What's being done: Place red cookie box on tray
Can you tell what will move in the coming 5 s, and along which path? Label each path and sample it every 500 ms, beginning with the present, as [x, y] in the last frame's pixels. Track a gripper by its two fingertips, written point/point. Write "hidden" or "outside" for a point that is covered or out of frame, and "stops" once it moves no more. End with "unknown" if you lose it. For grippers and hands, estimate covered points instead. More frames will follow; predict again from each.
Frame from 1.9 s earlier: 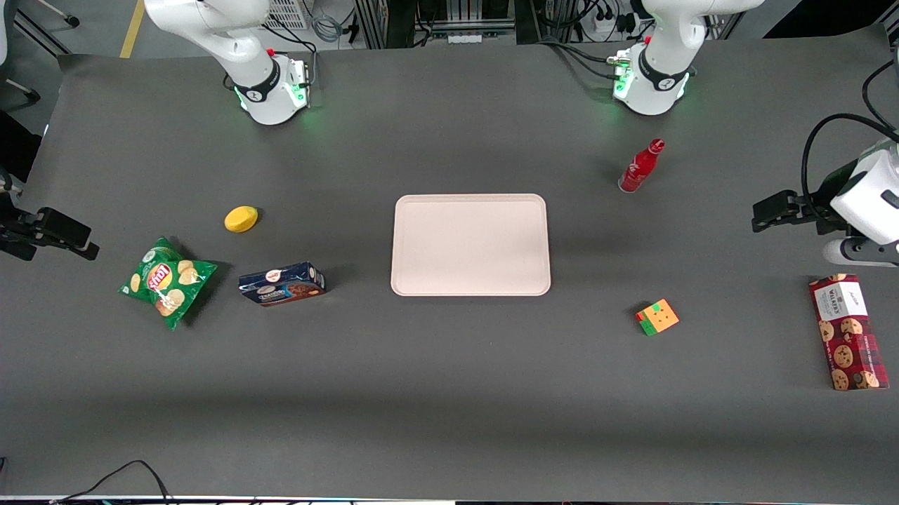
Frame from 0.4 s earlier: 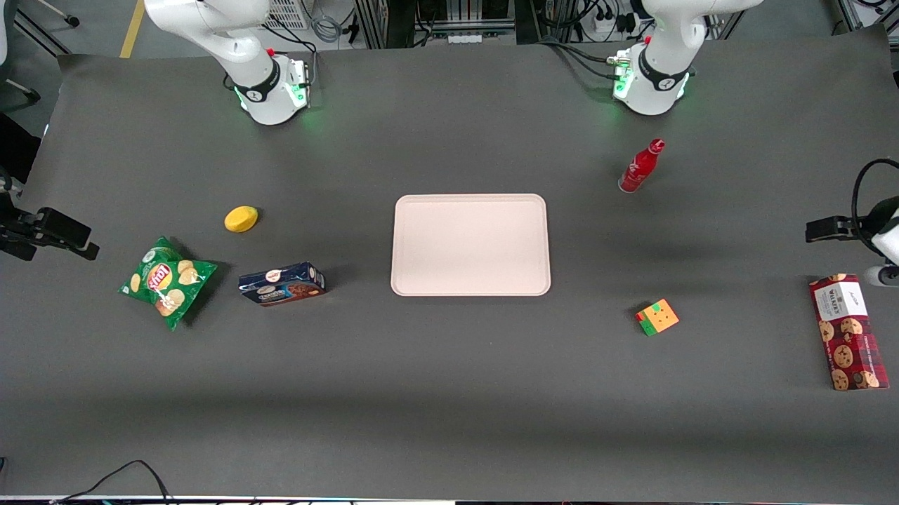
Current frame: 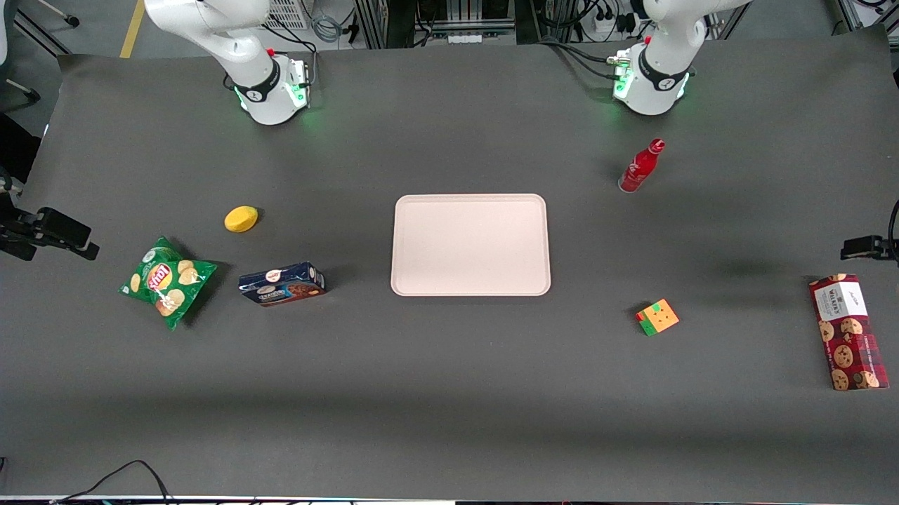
red cookie box: [847, 332] [847, 332] [847, 332] [847, 332] [847, 332] [847, 332] [848, 331] [897, 290] [870, 240] [750, 219] [651, 223]
gripper: [844, 256]/[897, 263] [854, 281]/outside [841, 298]/[887, 302] [824, 307]/[867, 311] [828, 318]/[871, 322] [830, 329]/[853, 331] [837, 329]/[848, 331] outside [875, 232]/[891, 231] [709, 215]/[724, 212] [573, 209]/[587, 208]

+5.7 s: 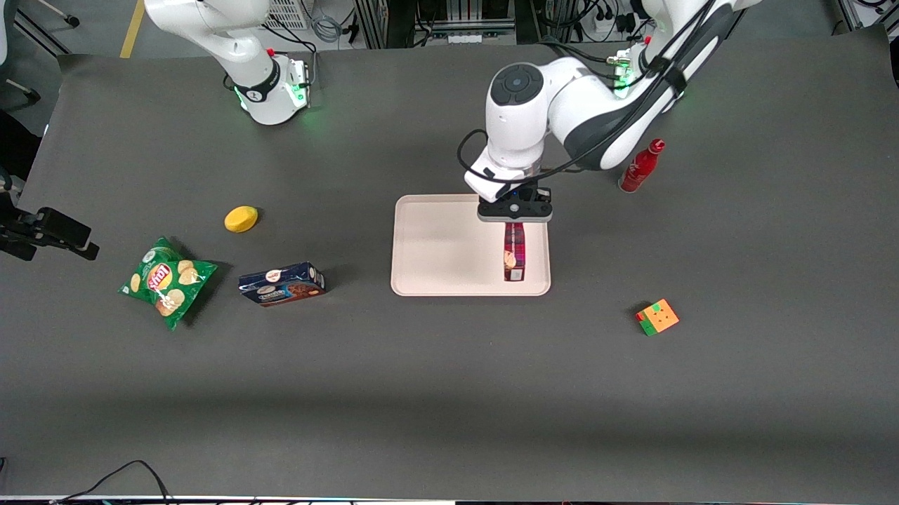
gripper: [509, 220]/[520, 220] [518, 235]/[528, 235] [516, 240]/[526, 240] [520, 238]/[529, 238] [514, 244]/[542, 243] [501, 249]/[539, 247] [531, 238]/[580, 238] [650, 246]/[711, 252] [732, 244]/[793, 246] [724, 247]/[783, 250] [714, 242]/[771, 245]

